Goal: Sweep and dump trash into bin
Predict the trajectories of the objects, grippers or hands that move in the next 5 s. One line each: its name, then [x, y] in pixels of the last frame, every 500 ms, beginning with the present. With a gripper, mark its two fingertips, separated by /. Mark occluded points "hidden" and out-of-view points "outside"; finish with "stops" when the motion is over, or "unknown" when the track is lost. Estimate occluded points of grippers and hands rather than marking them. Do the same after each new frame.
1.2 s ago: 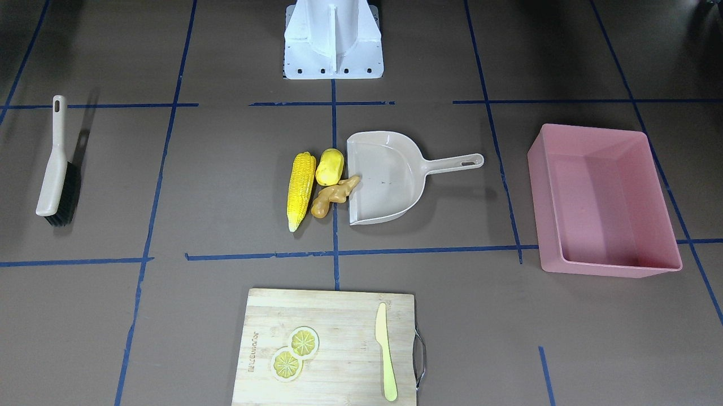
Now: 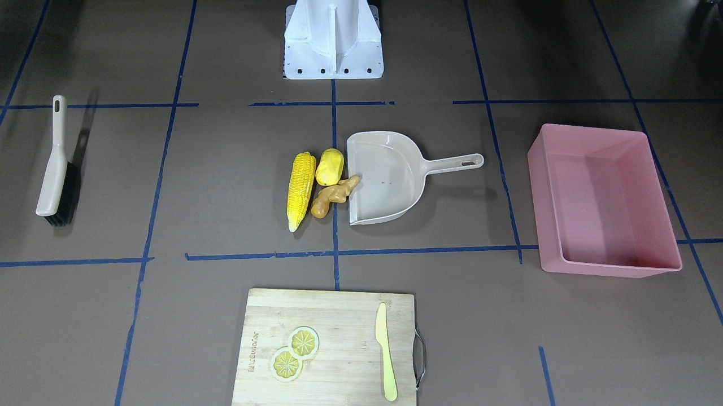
robot's left gripper: outside outside outside/[709, 135] outside/[673, 147] [664, 179]/[613, 151] [614, 179]/[567, 148] [588, 186]/[544, 155] [576, 185]/[534, 155] [572, 188]/[531, 157] [572, 188]/[531, 158] [566, 193]/[528, 160]
robot's right gripper: outside outside outside outside outside [6, 155]/outside [56, 139]/[16, 139] [75, 136]/[35, 136] [81, 136]/[43, 136] [75, 139]/[55, 139] [72, 139]/[61, 139]

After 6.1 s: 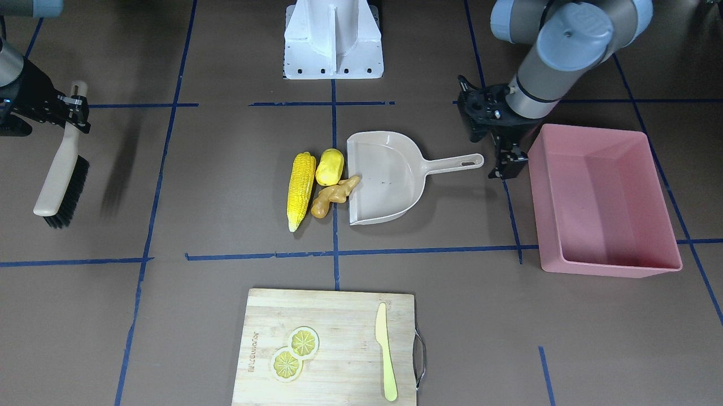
white brush with black bristles: [64, 170] [71, 170] [78, 169] [78, 169] [78, 168] [84, 166] [102, 165] [123, 164] [164, 165] [205, 166] [246, 167]
robot's left gripper: [481, 171]/[471, 134] [455, 172]/[448, 136] [454, 178]/[447, 143] [453, 182]/[447, 148] [453, 183]/[448, 153] [465, 181]/[463, 169] [463, 182]/[461, 170] [460, 178]/[457, 166] stops
robot's right gripper: [94, 132]/[81, 131] [102, 131]/[89, 131] [105, 129]/[93, 129] [107, 127]/[95, 127] [107, 127]/[95, 127] [108, 126]/[96, 125] [116, 125]/[104, 124] [169, 123]/[157, 122] [221, 131]/[210, 130] [245, 132]/[234, 131] [257, 133]/[246, 133]

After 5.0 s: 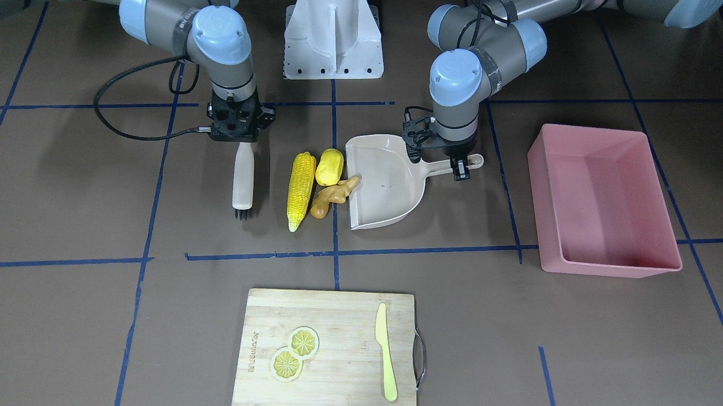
white brush with black bristles: [244, 167] [267, 166] [289, 165] [308, 164] [315, 163] [322, 162] [331, 160] [340, 159] [347, 160] stops
yellow corn cob: [300, 189] [311, 190] [321, 190] [330, 191] [336, 191] [342, 191] [351, 189] [362, 184] [367, 179] [372, 174] [370, 173]
yellow lemon-like piece: [330, 167] [346, 162] [363, 158] [377, 155] [383, 158] [389, 161] [392, 162] [393, 160] [394, 156] [394, 153] [391, 149]
tan ginger root: [334, 196] [343, 197] [352, 197] [359, 197] [363, 198] [367, 198] [375, 198] [384, 195] [387, 191] [391, 186] [389, 184]
robot's right gripper: [255, 133]/[244, 132] [275, 134]/[264, 134] [295, 132]/[284, 132] [313, 131]/[303, 132] [319, 129]/[308, 129] [322, 125]/[312, 125] [338, 126]/[328, 128] [355, 126]/[345, 127] [361, 126]/[351, 128] [359, 126]/[348, 128] [356, 123]/[345, 125]

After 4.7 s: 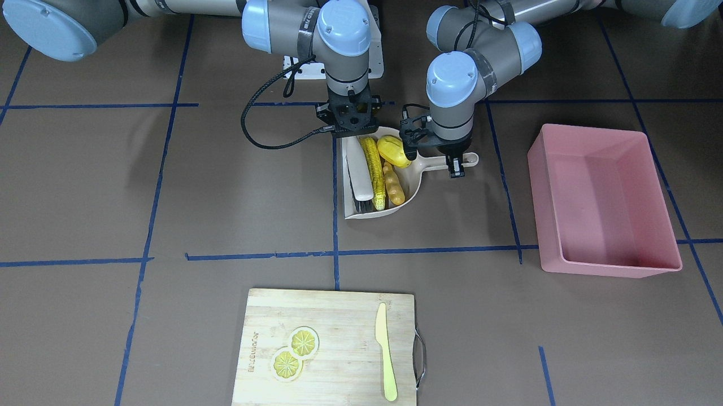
white brush with black bristles: [357, 161] [347, 154] [286, 155] [220, 158] [160, 164] [109, 178] [58, 191] [53, 192] stops
white dustpan: [386, 171] [384, 169] [396, 174] [410, 180] [464, 181] [576, 178] [687, 174] [708, 163] [722, 152] [722, 148] [722, 144]
yellow corn cob: [374, 173] [368, 173] [381, 177] [396, 182] [452, 185] [566, 184] [680, 183] [705, 170] [722, 156] [640, 173] [563, 188]
yellow lemon-like piece: [394, 151] [389, 148] [401, 149] [415, 151] [466, 151] [570, 148] [673, 145] [701, 135] [722, 125] [701, 130] [679, 137]
tan ginger root: [392, 184] [388, 184] [405, 189] [425, 195] [437, 198] hidden hidden hidden hidden hidden [606, 148]
robot's left gripper: [455, 174]/[453, 162] [450, 171]/[448, 159] [445, 169]/[443, 156] [459, 171]/[455, 157] [542, 172]/[532, 159] [659, 159]/[643, 148] outside/[714, 115] outside outside outside outside
robot's right gripper: [359, 127]/[348, 128] [350, 117]/[338, 119] [309, 100]/[297, 102] [242, 110]/[229, 110] [186, 120]/[172, 120] [128, 132]/[112, 132] [94, 144]/[78, 143] [89, 144]/[74, 144] [88, 144]/[73, 144] [84, 143]/[69, 143] [78, 148]/[64, 148]

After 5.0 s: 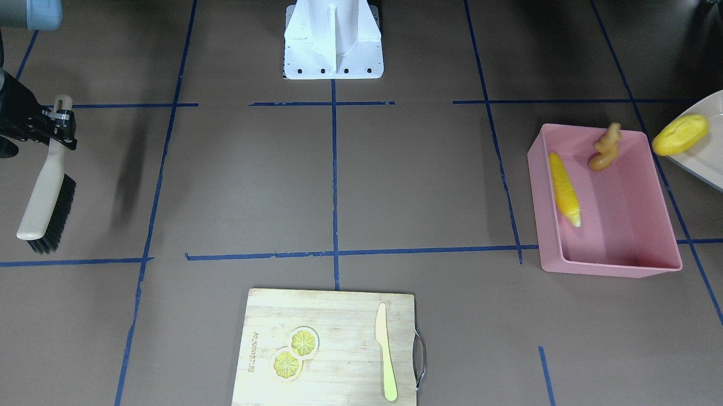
white brush with black bristles: [50, 192] [44, 189] [39, 186] [38, 184] [42, 184] [45, 183] [52, 181] [59, 180] stops
white dustpan: [722, 144] [706, 140] [688, 135] [664, 133] [632, 132] [602, 131] [588, 133] [569, 136] [505, 142] [440, 148] [410, 156]
yellow lemon-like piece: [681, 134] [644, 175] [607, 215] [589, 235] stops
tan ginger root: [607, 148] [593, 153] [578, 159] hidden hidden hidden hidden hidden hidden [572, 161] [572, 161]
robot's left gripper: outside outside outside outside [706, 88]/[689, 78] [682, 93]/[666, 83] [672, 96]/[656, 86] [654, 102]/[639, 91] [577, 127]/[569, 115] [508, 151]/[504, 139] [478, 165]/[477, 152]
robot's right gripper: [78, 148]/[64, 148] [75, 147]/[61, 147] [71, 144]/[58, 145] [59, 138]/[47, 138] [63, 144]/[52, 144] [67, 145]/[56, 145] [75, 145]/[51, 147] [81, 142]/[43, 146] [47, 149]/[5, 152] [14, 155]/outside [8, 155]/outside

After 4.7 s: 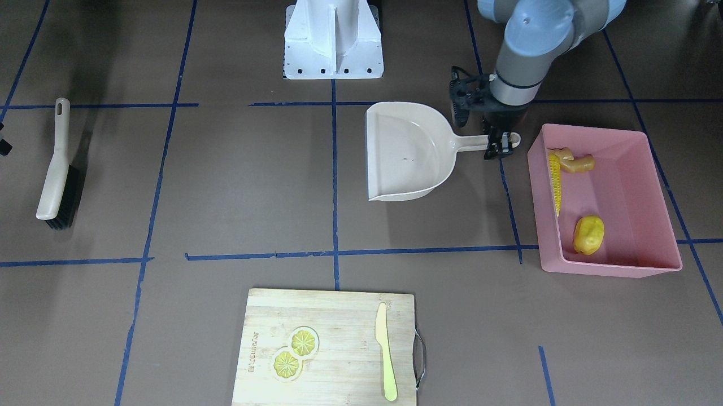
white dustpan: [416, 150] [406, 160] [397, 170] [394, 176] stops
robot's left gripper: [489, 158]/[487, 145] [476, 168]/[474, 156] [466, 174]/[464, 162] [464, 176]/[461, 164] [459, 178]/[457, 166] [454, 179]/[452, 167] [458, 182]/[456, 169] [487, 192]/[479, 159] [516, 176]/[501, 143] [617, 167]/[569, 146] [703, 145]/[643, 135]
robot's right gripper: [11, 155]/outside [8, 155]/outside [6, 159]/outside [4, 162]/outside [3, 163]/outside [2, 163]/outside [3, 163]/outside [2, 164]/outside outside outside outside

